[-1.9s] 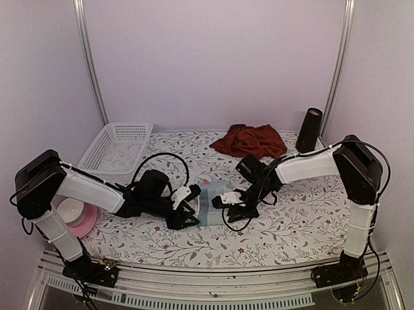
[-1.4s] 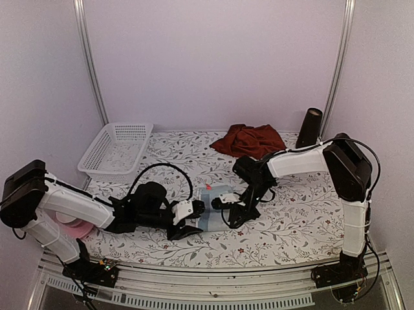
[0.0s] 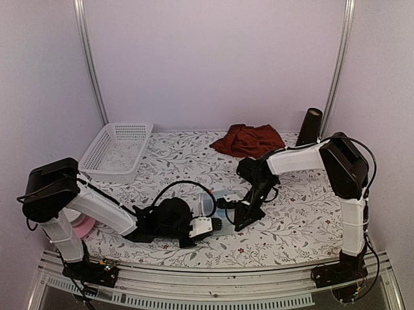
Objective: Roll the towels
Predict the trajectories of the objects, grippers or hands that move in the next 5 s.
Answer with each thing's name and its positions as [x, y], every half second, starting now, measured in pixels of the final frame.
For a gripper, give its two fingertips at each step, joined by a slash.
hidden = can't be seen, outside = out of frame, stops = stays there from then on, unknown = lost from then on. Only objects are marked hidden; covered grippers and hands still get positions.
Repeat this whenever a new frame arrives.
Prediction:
robot's left gripper: [209, 229]/[210, 235] [211, 232]/[211, 233] [210, 228]/[210, 229] [211, 229]/[211, 229] [211, 228]/[211, 229] [210, 228]/[210, 228] [210, 227]/[210, 229] [204, 221]/[207, 231] [208, 222]/[210, 235] [213, 224]/[214, 232] [222, 221]/[222, 235]
robot's right gripper: [237, 230]/[236, 228] [241, 226]/[237, 219] [245, 227]/[239, 215] [242, 234]/[234, 222] [240, 231]/[232, 220] [239, 232]/[233, 221] [237, 228]/[235, 223] [235, 228]/[234, 227] [239, 227]/[239, 226] [243, 221]/[242, 220] [242, 219]/[241, 219]

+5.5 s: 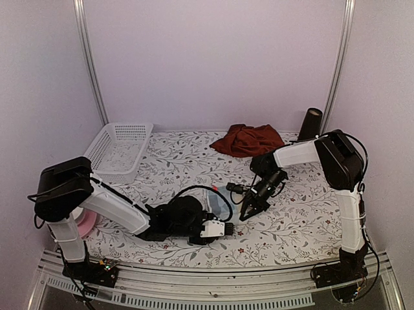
robot's left gripper: [220, 221]/[220, 234] [221, 216]/[221, 229] [223, 216]/[223, 222] [224, 217]/[224, 219] [220, 213]/[220, 215] [219, 212]/[219, 213] [218, 212]/[219, 213] [216, 210]/[219, 214] [204, 202]/[209, 216] [210, 207]/[213, 223] [216, 216]/[216, 230]
robot's right gripper: [241, 219]/[241, 219] [241, 219]/[241, 219] [241, 219]/[241, 218] [249, 209]/[245, 198] [254, 218]/[248, 202] [245, 221]/[238, 203] [236, 220]/[232, 204] [232, 212]/[232, 210] [230, 212]/[230, 210] [233, 216]/[233, 214] [236, 220]/[235, 219]

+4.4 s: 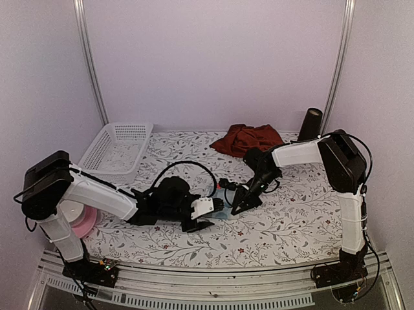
light blue patterned towel: [221, 205] [221, 204] [221, 206] [221, 207] [223, 207] [224, 207] [231, 204] [231, 205] [230, 205] [228, 205] [224, 205]
robot's left gripper: [210, 207]/[213, 224] [216, 213]/[217, 227] [217, 216]/[217, 230] [217, 213]/[217, 227] [217, 211]/[217, 225] [218, 217]/[218, 218] [223, 213]/[224, 215] [222, 211]/[223, 214] [222, 211]/[223, 213] [223, 211]/[224, 214] [212, 203]/[216, 216]
robot's right gripper: [233, 214]/[232, 213] [235, 219]/[235, 218] [236, 220]/[235, 219] [236, 221]/[235, 219] [236, 221]/[235, 219] [239, 219]/[236, 216] [252, 214]/[248, 200] [253, 213]/[248, 196] [245, 220]/[239, 203] [241, 214]/[238, 203] [237, 209]/[236, 206]

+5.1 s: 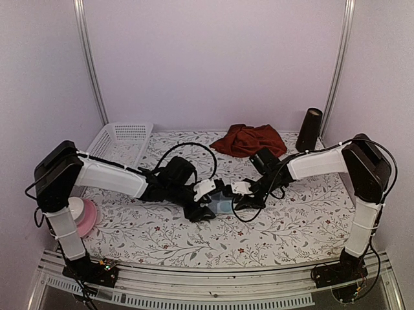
light blue patterned towel: [224, 205] [226, 206] [224, 211] [224, 211] [225, 211] [226, 209] [233, 208] [232, 207] [230, 206] [227, 205] [224, 206]
robot's left gripper: [211, 203]/[215, 218] [218, 208]/[220, 229] [220, 214]/[221, 231] [222, 218]/[222, 232] [222, 216]/[222, 230] [222, 216]/[223, 221] [225, 212]/[226, 217] [224, 210]/[225, 214] [223, 209]/[225, 214] [220, 207]/[223, 215] [212, 202]/[217, 217]
robot's right gripper: [236, 209]/[236, 205] [239, 213]/[238, 210] [242, 220]/[240, 218] [241, 220]/[240, 218] [242, 221]/[240, 217] [246, 217]/[242, 209] [254, 213]/[249, 198] [247, 220]/[241, 206] [243, 214]/[239, 201] [238, 209]/[236, 202] [235, 208]/[235, 205]

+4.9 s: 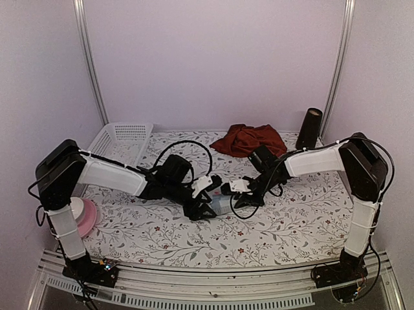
robot's left gripper: [211, 202]/[216, 217] [216, 200]/[221, 216] [220, 208]/[221, 210] [218, 209]/[219, 209] [218, 209]/[219, 209] [218, 208]/[218, 209] [218, 208]/[219, 208] [209, 202]/[219, 211] [211, 204]/[220, 210] [215, 211]/[221, 215] [218, 216]/[219, 216]
robot's right gripper: [236, 208]/[235, 204] [236, 213]/[235, 210] [238, 217]/[235, 211] [242, 218]/[237, 204] [244, 219]/[238, 205] [242, 220]/[235, 204] [239, 219]/[234, 204] stops

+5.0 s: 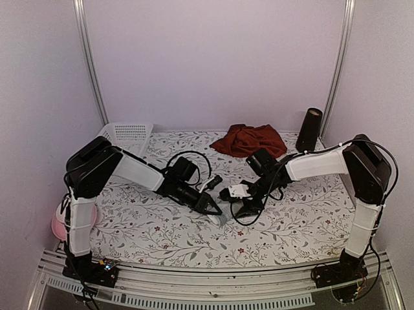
light blue patterned towel: [225, 212] [214, 206] [191, 176] [148, 141] [126, 140] [128, 157] [127, 160] stops
robot's left gripper: [218, 216]/[219, 216] [208, 209]/[209, 209] [185, 181]/[186, 181] [140, 138]/[141, 138] [124, 148]/[125, 148] [125, 161]/[126, 161] [128, 173]/[129, 173] [124, 175]/[130, 173] [118, 165]/[126, 163] [125, 160]/[127, 159] [141, 147]/[143, 148]
robot's right gripper: [236, 218]/[232, 203] [242, 207]/[239, 188] [252, 184]/[253, 163] [252, 188]/[254, 163] [252, 189]/[253, 165] [249, 193]/[249, 168] [247, 195]/[247, 170] [247, 196]/[246, 170] [246, 197]/[246, 171] [247, 200]/[246, 175] [247, 192]/[251, 168]

